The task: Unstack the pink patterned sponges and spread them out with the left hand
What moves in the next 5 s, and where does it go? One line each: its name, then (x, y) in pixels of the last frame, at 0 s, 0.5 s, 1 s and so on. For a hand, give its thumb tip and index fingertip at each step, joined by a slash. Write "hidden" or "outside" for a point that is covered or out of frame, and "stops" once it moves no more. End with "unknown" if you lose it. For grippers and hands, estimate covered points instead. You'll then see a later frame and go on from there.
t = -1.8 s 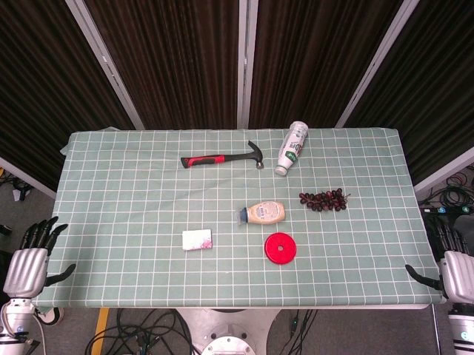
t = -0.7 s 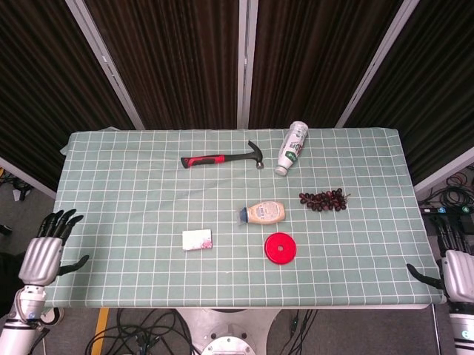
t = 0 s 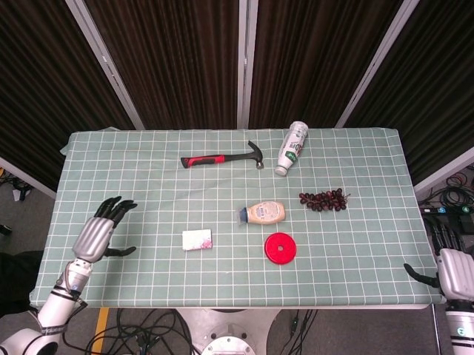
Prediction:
left hand: (136, 248)/(137, 205) (161, 253)/(166, 210) (183, 258)/(191, 215) (196, 262)/(204, 222) (197, 259)/(205, 222) (197, 257)/(204, 221) (199, 253)/(205, 221) (201, 252)/(207, 222) stops

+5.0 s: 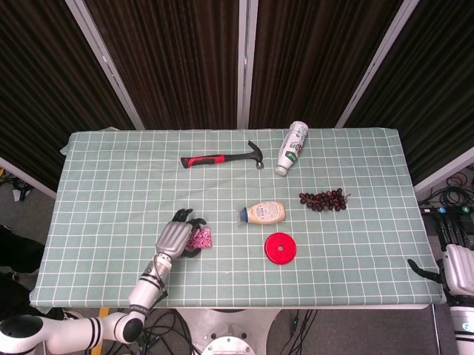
pink patterned sponge: (197, 238) (193, 236) (174, 225) (161, 218) stops
left hand: (201, 249)/(206, 223) (196, 247)/(201, 221) (178, 235)/(182, 210) (166, 227)/(169, 201) (171, 229)/(174, 201) (186, 239)/(191, 210) (196, 249)/(201, 220) (200, 252)/(205, 223) stops

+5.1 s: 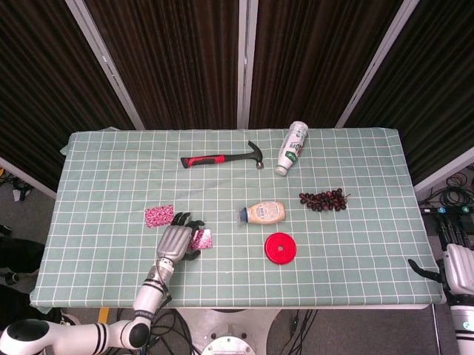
pink patterned sponge: (197, 240) (197, 240) (197, 238) (195, 236) (192, 223) (194, 215) (196, 212) stops
left hand: (200, 251)/(204, 224) (200, 250)/(204, 224) (200, 249)/(203, 224) (198, 247)/(201, 222) (195, 234)/(198, 209) (197, 226)/(200, 202) (199, 221)/(201, 194) (187, 220)/(189, 190) (144, 229)/(141, 195) (101, 250)/(92, 215) (76, 263)/(62, 227)
right hand: (408, 260)/(435, 214) (409, 260)/(435, 214) (409, 260)/(435, 214) (408, 260)/(435, 214) (408, 260)/(435, 214) (409, 259)/(436, 213) (410, 259)/(437, 213) (410, 258)/(436, 212) (404, 261)/(429, 217) (401, 265)/(422, 220) (399, 268)/(418, 222)

